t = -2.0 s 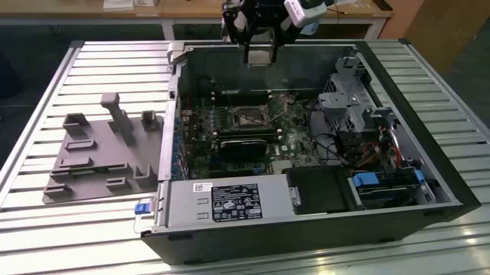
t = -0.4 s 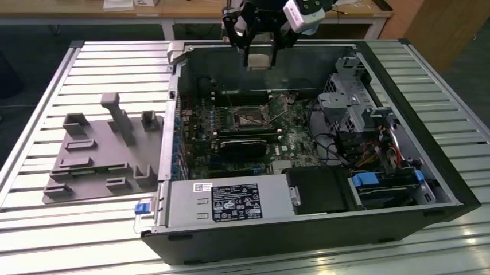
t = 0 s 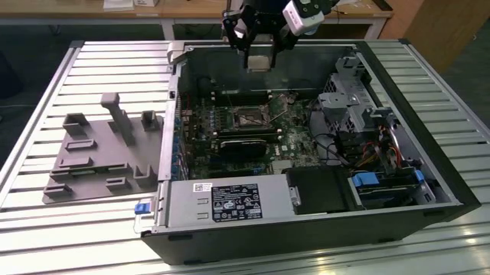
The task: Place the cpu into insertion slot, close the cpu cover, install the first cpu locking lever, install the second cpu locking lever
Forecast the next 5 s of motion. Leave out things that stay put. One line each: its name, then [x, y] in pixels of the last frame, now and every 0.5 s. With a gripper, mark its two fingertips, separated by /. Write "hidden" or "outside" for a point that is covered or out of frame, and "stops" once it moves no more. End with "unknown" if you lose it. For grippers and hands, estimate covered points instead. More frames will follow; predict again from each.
silver square CPU: [259, 63] [258, 66] [258, 69] [258, 73] [258, 75] [257, 77] [257, 80] [257, 82] [257, 85] [256, 88] [256, 92]
gripper: [269, 71]/[248, 71] [269, 73]/[247, 73] [269, 75]/[247, 75] [268, 78]/[247, 78] [268, 81]/[247, 81] [267, 83]/[247, 84] [267, 85]/[246, 86] [267, 88]/[246, 88] [266, 91]/[246, 91] [266, 93]/[246, 94] [266, 96]/[246, 96]

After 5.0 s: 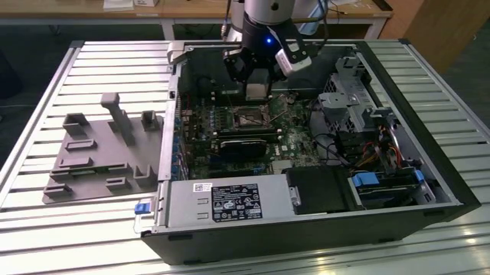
silver square CPU: [256, 92] [256, 94] [257, 96] [257, 98] [257, 99] [257, 100] [257, 101] [257, 103] stops
gripper: [266, 96]/[246, 96] [266, 98]/[246, 98] [267, 101]/[247, 99] [267, 104]/[248, 101] [267, 105]/[248, 102] [267, 107]/[249, 102] [268, 108]/[249, 103] [268, 110]/[249, 104] [268, 112]/[250, 105] stops

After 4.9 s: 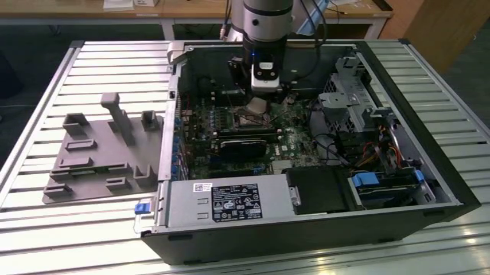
gripper: [268, 114]/[250, 107] [267, 115]/[251, 107] [267, 117]/[251, 107] [266, 118]/[252, 108] [266, 119]/[252, 108] [265, 120]/[253, 109] [264, 121]/[253, 109] stops

